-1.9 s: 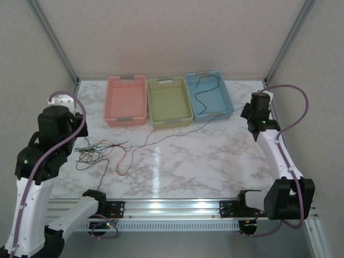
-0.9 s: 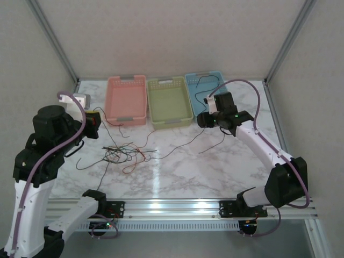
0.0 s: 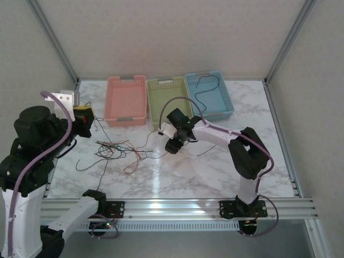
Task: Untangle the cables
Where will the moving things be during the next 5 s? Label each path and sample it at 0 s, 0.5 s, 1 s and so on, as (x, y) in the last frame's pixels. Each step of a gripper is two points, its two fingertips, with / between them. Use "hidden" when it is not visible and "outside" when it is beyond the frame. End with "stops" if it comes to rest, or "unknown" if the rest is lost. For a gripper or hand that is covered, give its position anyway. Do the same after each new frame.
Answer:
thin black cable: (169, 151) (168, 150) (168, 152) (168, 149) (176, 141) (195, 124) (215, 108) (209, 94) (197, 80) (190, 69) (205, 69)
black cable: (116, 150) (111, 152) (113, 150) (110, 152) (107, 155) (103, 160) (100, 166) (97, 167) (94, 166) (94, 165) (105, 162)
red-orange cable: (134, 154) (132, 154) (132, 154) (131, 154) (130, 156) (129, 160) (128, 165) (125, 168) (121, 170) (120, 171) (130, 168)
orange cable: (118, 148) (113, 150) (113, 149) (111, 151) (109, 154) (105, 160) (102, 165) (99, 166) (97, 166) (98, 166) (108, 163)
dark green cable: (104, 135) (102, 137) (101, 134) (100, 136) (98, 139) (95, 145) (92, 151) (91, 152) (89, 151) (89, 150) (96, 147)
dark green cable: (110, 150) (105, 154) (107, 150) (106, 153) (103, 157) (100, 163) (96, 168) (94, 168) (91, 166) (91, 164) (102, 160)
left gripper: (84, 106)/(87, 106) (79, 105)/(81, 105) (79, 105)/(81, 105) (76, 105)/(78, 105) (74, 107)/(77, 107) (74, 113)/(76, 113) (73, 119)/(75, 119) (74, 120)/(76, 120) (76, 119)/(78, 119) (78, 119)/(80, 119) (80, 120)/(82, 120)
right gripper: (173, 153)/(167, 148) (174, 154)/(168, 150) (175, 156)/(168, 153) (173, 153)/(170, 151) (179, 141)/(178, 140) (197, 115)/(198, 114) (216, 90)/(217, 88) (211, 72)/(213, 71) (201, 56)/(203, 55) (197, 43)/(199, 43) (212, 43)/(215, 43)

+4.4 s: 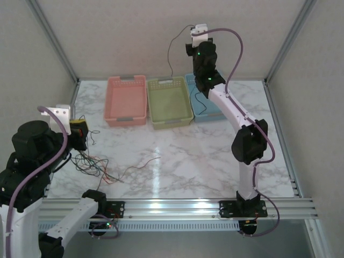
thin black cable: (187, 69) (202, 69) (218, 69) (228, 69) (219, 48) (213, 61) (210, 75) (208, 89) (206, 100) stops
black cable: (92, 166) (103, 162) (113, 159) (124, 157) (107, 162) (123, 162) (122, 161) (120, 161) (121, 160) (131, 156) (137, 153)
red-orange cable: (118, 171) (128, 168) (137, 165) (146, 163) (138, 167) (143, 165) (141, 166) (139, 166) (139, 166) (144, 164) (149, 163)
orange cable: (96, 166) (106, 164) (116, 161) (127, 160) (110, 163) (126, 163) (123, 165) (121, 166) (121, 165) (128, 159) (132, 156)
dark green cable: (88, 150) (95, 148) (101, 145) (109, 143) (101, 146) (110, 145) (112, 144) (114, 143) (118, 142) (129, 141) (136, 139)
dark green cable: (89, 165) (100, 161) (110, 157) (122, 155) (104, 161) (121, 159) (121, 158) (121, 157) (123, 156) (134, 155) (140, 153)
left gripper: (78, 119)/(80, 119) (80, 120)/(82, 120) (82, 120)/(84, 120) (84, 120)/(86, 120) (86, 120)/(88, 120) (87, 120)/(89, 120) (91, 119)/(93, 119) (95, 117)/(98, 117) (102, 115)/(104, 116) (118, 114)/(119, 116) (127, 112)/(127, 114)
right gripper: (193, 43)/(196, 42) (209, 43)/(211, 43) (225, 44)/(227, 43) (235, 44)/(238, 43) (227, 24)/(230, 23) (218, 35)/(220, 35) (212, 51)/(214, 49) (207, 67)/(209, 64) (200, 84)/(202, 79) (183, 109)/(188, 99) (170, 131)/(174, 118)

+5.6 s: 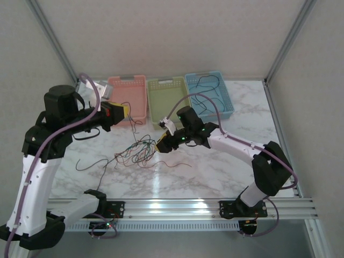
black cable: (138, 151) (138, 151) (138, 150) (136, 146) (140, 142) (152, 119) (175, 115) (190, 111) (201, 106) (210, 101) (209, 96)
red-orange cable: (153, 163) (153, 163) (153, 163) (150, 158) (150, 155) (150, 139) (166, 127) (173, 120) (178, 130) (182, 150) (168, 153)
orange cable: (133, 156) (133, 156) (132, 156) (131, 149) (134, 146) (140, 123) (160, 120) (168, 116) (164, 126) (154, 144) (155, 144)
dark green cable: (137, 137) (137, 137) (136, 137) (135, 134) (134, 133) (130, 127) (136, 133) (136, 129) (129, 134) (119, 145) (119, 145)
dark green cable: (141, 152) (140, 152) (140, 152) (139, 147) (142, 145) (149, 127) (166, 130) (171, 125) (160, 133) (139, 149) (139, 153)
left gripper: (127, 107)/(127, 109) (127, 107)/(127, 109) (126, 107)/(127, 109) (126, 107)/(126, 109) (123, 111)/(124, 113) (112, 124)/(114, 125) (105, 122)/(107, 123) (98, 121)/(100, 122) (92, 120)/(93, 121) stops
right gripper: (157, 152)/(158, 139) (151, 147)/(154, 135) (149, 143)/(150, 140) (149, 142)/(150, 140) (152, 137)/(153, 135) (164, 118)/(165, 116) (183, 116)/(184, 113) (200, 110)/(201, 108) (213, 109)/(214, 107) (221, 111)/(223, 110) (219, 99)/(220, 98)

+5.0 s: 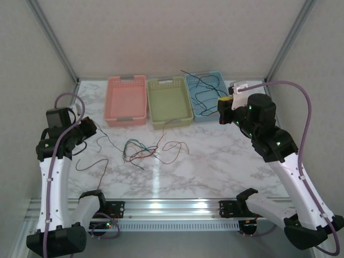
black cable: (209, 96) (190, 102) (183, 101) (194, 98) (206, 96) (210, 96) (209, 100) (208, 104) stops
left gripper: (90, 119)/(91, 120) (94, 118)/(96, 119) (96, 119)/(98, 120) stops
right gripper: (219, 99)/(220, 98) (206, 108)/(206, 105) (199, 106)/(199, 104) (203, 97)/(204, 95) (208, 88)/(210, 86) (209, 87)/(210, 85) (208, 94)/(211, 91) (207, 103)/(211, 96) (207, 98)/(210, 89) (181, 125)/(181, 115) (175, 139)/(175, 130)

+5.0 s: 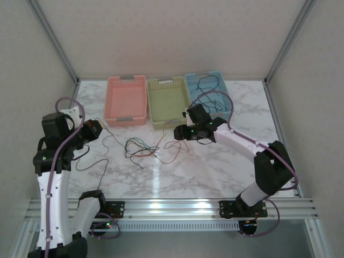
red-orange cable: (168, 153) (168, 153) (168, 153) (174, 137) (180, 119) (202, 117) (218, 117) (224, 119) (230, 122) (192, 142) (181, 156)
orange cable: (155, 144) (155, 144) (155, 144) (155, 144) (154, 143) (159, 139) (162, 137) (163, 139) (164, 142) (161, 148) (160, 149)
dark green cable: (121, 143) (121, 143) (121, 143) (119, 144) (116, 146) (116, 146) (114, 148) (110, 148) (111, 150) (115, 146) (116, 144)
dark green cable: (139, 152) (139, 152) (139, 152) (138, 152) (138, 151) (145, 151) (148, 154) (141, 156) (143, 160) (141, 162) (140, 163)
left gripper: (98, 120)/(99, 121) (97, 120)/(99, 121) (97, 120)/(99, 121) (92, 123)/(94, 124) (87, 125)/(88, 126) (84, 128)/(85, 129) (78, 132)/(79, 134) (75, 133)/(77, 134) (77, 131)/(79, 132) (88, 123)/(90, 124) (93, 121)/(99, 126)
right gripper: (176, 138)/(176, 129) (168, 145)/(169, 137) (170, 143)/(171, 141) (186, 117)/(187, 115) (203, 88)/(204, 87) (246, 82)/(248, 80) (283, 78)/(285, 77) (297, 79)/(299, 78) (307, 81)/(310, 81) (230, 95)/(233, 94) (205, 124)/(208, 117)

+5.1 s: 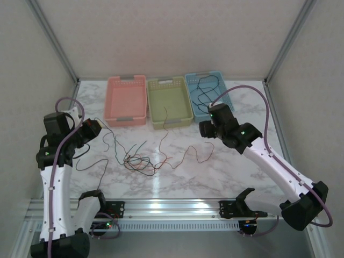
red-orange cable: (178, 159) (178, 159) (178, 159) (177, 154) (175, 147) (175, 144) stops
orange cable: (160, 149) (160, 149) (160, 149) (158, 145) (158, 138) (160, 135) (160, 135) (160, 136) (160, 135) (160, 134) (160, 132)
dark green cable: (117, 144) (117, 144) (117, 144) (118, 149) (120, 154) stops
dark green cable: (140, 163) (140, 163) (140, 163) (141, 162) (141, 160) (142, 157) stops
left gripper: (94, 120)/(101, 127) (94, 120)/(101, 127) (94, 120)/(101, 127) (101, 119)/(107, 127) (120, 124)/(123, 132) (143, 129)/(141, 137) (151, 127)/(146, 136) (156, 134)/(148, 141) (157, 138)/(150, 143) (153, 135)/(149, 138) (150, 133)/(148, 134)
right gripper: (200, 132)/(203, 123) (167, 163)/(161, 157) (164, 169)/(158, 164) (166, 153)/(165, 152) (169, 137)/(168, 135) (170, 131)/(170, 128) (170, 130)/(170, 127) (170, 130)/(170, 127) (170, 130)/(170, 128) stops

